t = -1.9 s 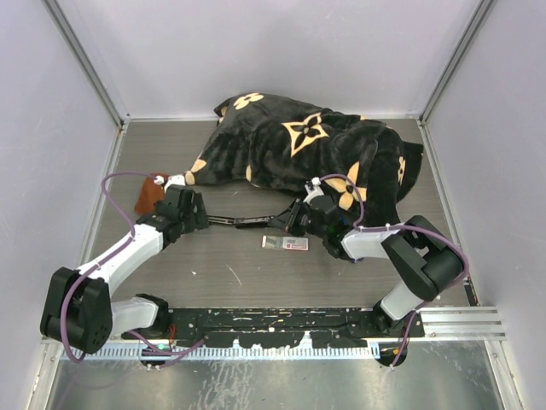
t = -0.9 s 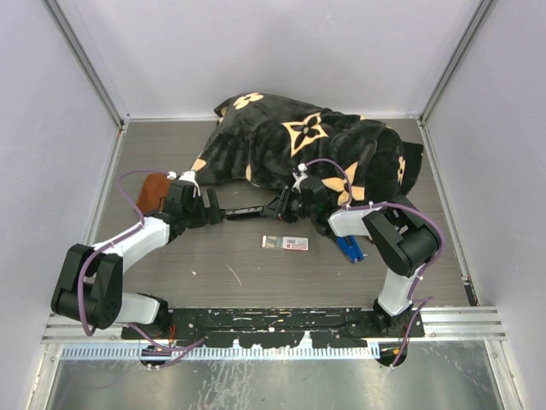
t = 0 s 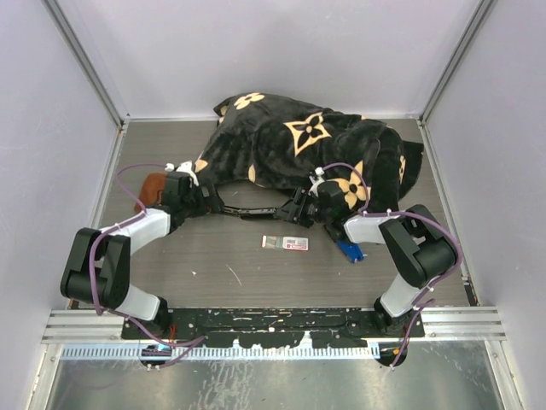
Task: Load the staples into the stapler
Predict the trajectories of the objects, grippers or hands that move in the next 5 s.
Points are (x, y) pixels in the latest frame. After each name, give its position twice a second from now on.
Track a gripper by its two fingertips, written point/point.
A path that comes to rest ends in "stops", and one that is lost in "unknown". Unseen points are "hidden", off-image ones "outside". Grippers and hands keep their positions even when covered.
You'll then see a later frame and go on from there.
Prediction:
blue stapler: (345, 243) (345, 243) (345, 243) (345, 243) (345, 243) (345, 243) (345, 242) (344, 241) (338, 237) (329, 238) (316, 235)
robot's left gripper: (198, 209)/(222, 203) (206, 203)/(221, 198) (213, 194)/(224, 190) (211, 194)/(224, 190) (193, 187)/(217, 182) (189, 210)/(213, 203) (189, 213)/(213, 205) (188, 214)/(212, 207) (187, 214)/(211, 206) (186, 214)/(211, 207) (197, 213)/(217, 206)
robot's right gripper: (275, 213)/(285, 217) (277, 215)/(287, 220) (282, 214)/(290, 218) (287, 213)/(295, 217) (312, 212)/(323, 213) (342, 227)/(350, 227) (342, 225)/(350, 225) (344, 224)/(350, 224) (343, 224)/(346, 224) (340, 232)/(342, 232) (323, 226)/(325, 226)

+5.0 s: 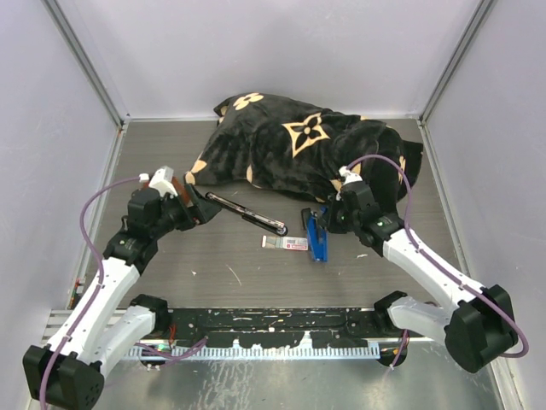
blue stapler: (315, 235) (290, 230) (266, 225) (264, 227) (263, 236) (263, 248) (262, 252) (261, 256) (261, 256) (260, 264) (258, 272)
robot's left gripper: (201, 212)/(220, 206) (246, 213)/(262, 211) (254, 208)/(264, 207) (256, 209)/(262, 208) (248, 214)/(254, 215) (261, 233)/(266, 238) (263, 240)/(268, 246) (262, 242)/(267, 248) (262, 242)/(267, 248) (259, 246)/(264, 253) (255, 251)/(259, 257)
robot's right gripper: (319, 222)/(321, 223) (274, 205)/(276, 205) (267, 208)/(269, 208) (264, 210)/(266, 210) (264, 210)/(279, 210) (279, 211)/(288, 211) (280, 233)/(286, 233) (279, 237)/(284, 238) (276, 237)/(281, 238) (275, 246)/(277, 246) (279, 259)/(281, 259)

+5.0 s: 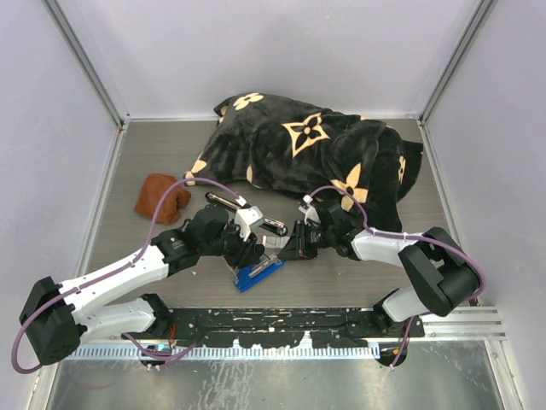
blue stapler: (258, 272) (257, 272) (257, 270) (258, 266) (259, 263) (259, 260) (251, 245) (244, 230) stops
robot's left gripper: (255, 251)/(259, 257) (256, 249)/(260, 256) (258, 246)/(262, 253) (257, 245)/(261, 252) (263, 251)/(267, 258) (261, 237)/(273, 257) (238, 207)/(266, 218) (224, 222)/(254, 221) (216, 223)/(246, 220) (195, 217)/(224, 210) (159, 236)/(186, 223)
robot's right gripper: (279, 259)/(281, 259) (278, 262)/(281, 264) (281, 260)/(285, 264) (279, 252)/(280, 253) (281, 249)/(282, 250) (276, 247)/(277, 248) (265, 233)/(266, 233) (255, 221)/(256, 222) (256, 221)/(257, 222) (257, 222)/(259, 222) (266, 232)/(268, 232)

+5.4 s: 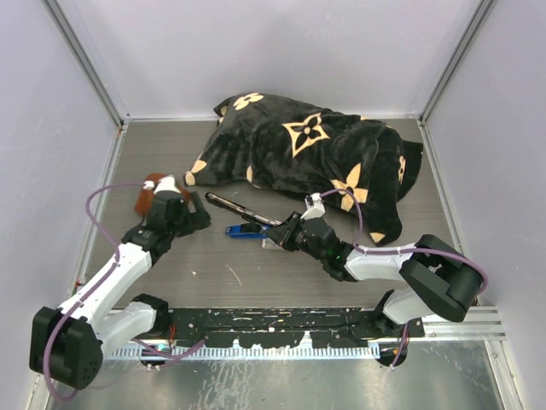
blue stapler: (250, 231) (250, 231) (250, 231) (250, 231) (250, 231) (249, 231) (240, 230) (228, 232) (222, 235) (219, 236) (215, 240)
robot's left gripper: (182, 224)/(208, 216) (241, 210)/(269, 216) (234, 217)/(262, 224) (233, 218)/(262, 226) (219, 215)/(249, 221) (205, 211)/(237, 215) (177, 215)/(209, 212) (160, 222)/(190, 215) (153, 223)/(182, 217) (163, 210)/(192, 201) (183, 225)/(209, 216)
robot's right gripper: (266, 232)/(268, 232) (265, 232)/(267, 233) (265, 232)/(266, 233) (265, 232)/(266, 233) (260, 229)/(261, 229) (262, 230)/(263, 231) (261, 231)/(262, 231) (260, 234)/(261, 235) (258, 238)/(260, 239) (256, 244)/(257, 244) (247, 252)/(250, 253)

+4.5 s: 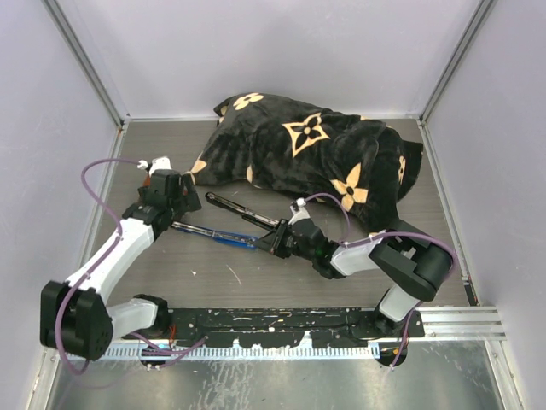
robot's left gripper: (164, 209)/(194, 200) (183, 225)/(210, 216) (183, 224)/(210, 215) (172, 190)/(201, 185) (162, 198)/(193, 196) stops
robot's right gripper: (255, 244)/(257, 245) (247, 252)/(251, 253) (260, 252)/(271, 255) (267, 231)/(275, 227) (273, 238)/(278, 233) (271, 240)/(275, 236) (268, 243)/(272, 238) (267, 242)/(271, 237) (267, 243)/(272, 237) (263, 244)/(268, 238) (260, 242)/(265, 237)

